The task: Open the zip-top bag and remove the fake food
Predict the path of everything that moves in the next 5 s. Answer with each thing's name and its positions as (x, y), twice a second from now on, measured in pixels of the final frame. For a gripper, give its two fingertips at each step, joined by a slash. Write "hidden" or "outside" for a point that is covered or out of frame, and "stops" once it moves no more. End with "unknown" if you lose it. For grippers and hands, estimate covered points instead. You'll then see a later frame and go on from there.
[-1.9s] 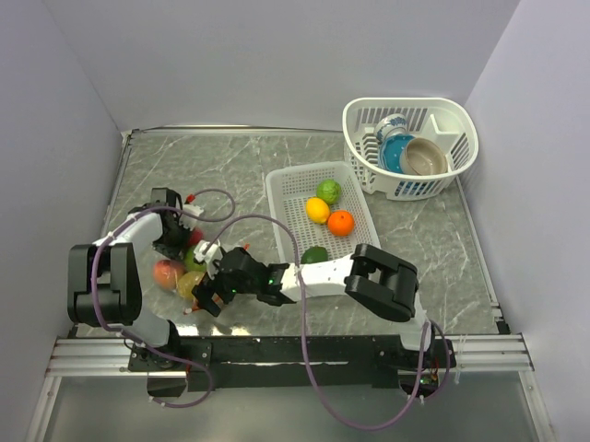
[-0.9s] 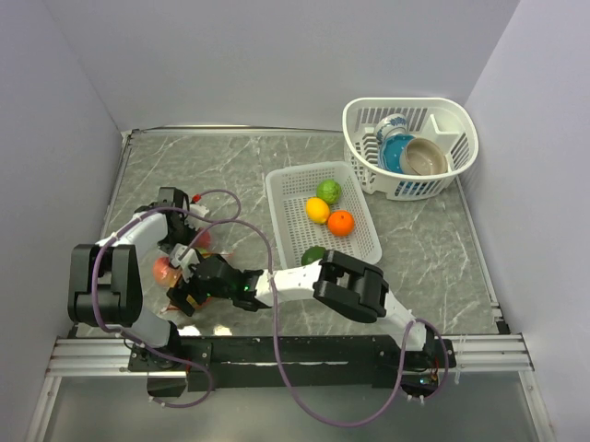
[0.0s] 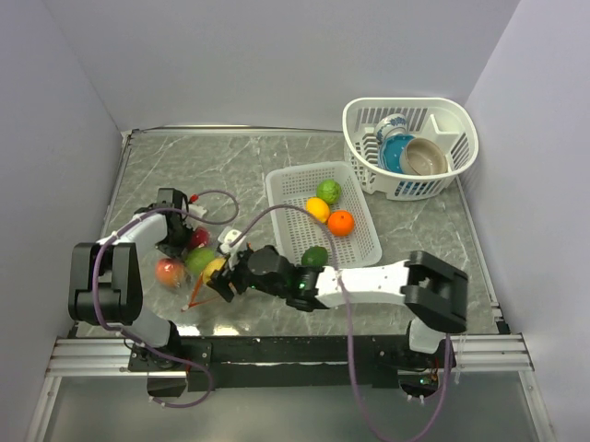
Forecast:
clear zip-top bag with orange zipper: (200, 270) (207, 273) (211, 274) (209, 273) (208, 272) (204, 270) (203, 264) stops
pale yellow fake pear: (216, 271) (270, 237) (297, 220) stops
green fake apple: (200, 261) (208, 260) (214, 261) (213, 262) (210, 263) (206, 263) (204, 256) (210, 258) (209, 256) (208, 256) (204, 256)
fake peach: (170, 272) (180, 269) (186, 270) (184, 274) (182, 274) stops
red fake apple: (197, 239) (206, 237) (210, 237) (208, 238) (205, 239) (204, 239) (201, 237) stops
robot's left gripper: (175, 257)/(175, 257) (181, 249)/(181, 249) (187, 250)/(187, 250) (186, 255)/(186, 255) stops
robot's right gripper: (209, 281)/(224, 259) (280, 211)/(304, 204) (281, 212)/(312, 205) (247, 269)/(258, 260) (222, 288)/(237, 273) (198, 285)/(220, 263) (198, 272)/(220, 254) (233, 270)/(249, 257) (241, 276)/(249, 268) (205, 274)/(227, 254) (199, 277)/(221, 256)

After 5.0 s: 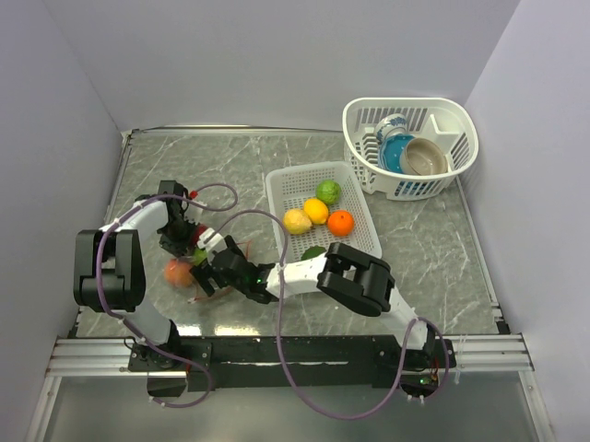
clear zip-top bag with orange zipper: (203, 263) (199, 264) (201, 264) (201, 264) (202, 263) (197, 259) (207, 267) (215, 265) (211, 272) (204, 271) (203, 271)
pale yellow fake pear: (297, 221) (297, 221) (297, 221) (297, 221) (297, 221) (297, 221) hidden (294, 210) (289, 198) stops
green fake apple: (205, 256) (199, 255) (202, 255) (204, 254) hidden (234, 255) (288, 221) (300, 237) stops
fake peach: (179, 273) (174, 273) (176, 272) (178, 272) (181, 274) (176, 269) (181, 266) (224, 263) (224, 267) (220, 266) (216, 267)
red fake apple: (198, 236) (197, 235) (196, 236) hidden hidden (197, 236) (203, 235) (214, 237) (206, 250) stops
robot's left gripper: (183, 258)/(183, 258) (182, 258)/(182, 258) (182, 259)/(182, 259) (192, 262)/(192, 262) (197, 267)/(197, 267) (177, 254)/(177, 254) (181, 245)/(181, 245) (188, 230)/(188, 230) (183, 257)/(183, 257) stops
robot's right gripper: (201, 278)/(223, 257) (199, 272)/(213, 258) (204, 277)/(226, 257) (195, 272)/(217, 251) (198, 271)/(218, 253) (219, 271)/(239, 252) (265, 228)/(292, 221) (293, 218)/(324, 217) (270, 245)/(276, 243) (232, 278)/(241, 272) (208, 293)/(229, 273)

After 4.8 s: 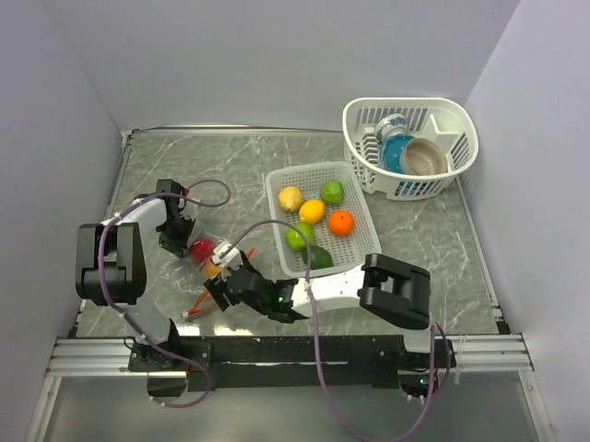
clear zip-top bag with orange zipper: (203, 271) (203, 271) (202, 269) (204, 263) (206, 259) (206, 265) (203, 271) (211, 257) (207, 265) (204, 271) (204, 271)
fake peach: (216, 267) (216, 266) (211, 264) (208, 259) (208, 254) (222, 259) (258, 240) (304, 215) (314, 215) stops
red fake apple: (202, 250) (204, 250) (202, 246) (198, 239) (198, 237) (202, 239) (200, 241) (212, 233) (226, 262) (232, 279) (229, 278)
robot's left gripper: (182, 256)/(182, 256) (182, 256)/(182, 256) (182, 255)/(182, 255) (181, 255)/(181, 255) (190, 258)/(190, 258) (190, 263)/(190, 263) (174, 259)/(174, 259) (180, 226)/(180, 226) (184, 237)/(184, 237) (179, 249)/(179, 249) (179, 247)/(179, 247)
robot's right gripper: (212, 290)/(231, 272) (216, 298)/(233, 280) (212, 297)/(235, 274) (202, 268)/(227, 250) (200, 269)/(224, 250) (209, 270)/(230, 254) (244, 252)/(269, 238) (291, 221)/(322, 218) (268, 236)/(299, 226) (244, 291)/(267, 269) (231, 297)/(247, 279)

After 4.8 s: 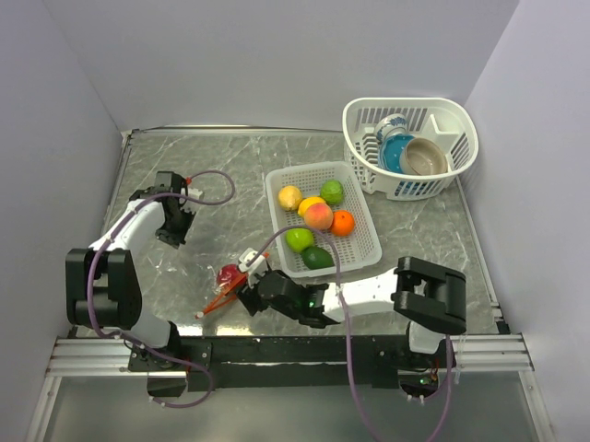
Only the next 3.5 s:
clear zip-top bag with orange zipper: (204, 271) (204, 271) (204, 268) (203, 266) (204, 267) (205, 265) (209, 237) (213, 211)
red fake apple: (230, 277) (228, 278) (221, 275) (216, 275) (220, 275) (246, 260) (282, 234) (300, 221)
robot's left gripper: (178, 247)/(178, 247) (179, 247)/(179, 247) (181, 248)/(181, 248) (184, 248)/(184, 248) (184, 248)/(184, 248) (179, 247)/(179, 247) (188, 214)/(188, 214) (181, 174)/(211, 178)
robot's right gripper: (238, 295)/(252, 279) (224, 300)/(245, 276) (215, 291)/(236, 269) (204, 288)/(226, 265) (210, 286)/(229, 267) (227, 280)/(247, 260) (289, 221)/(315, 213) (297, 211)/(328, 206)

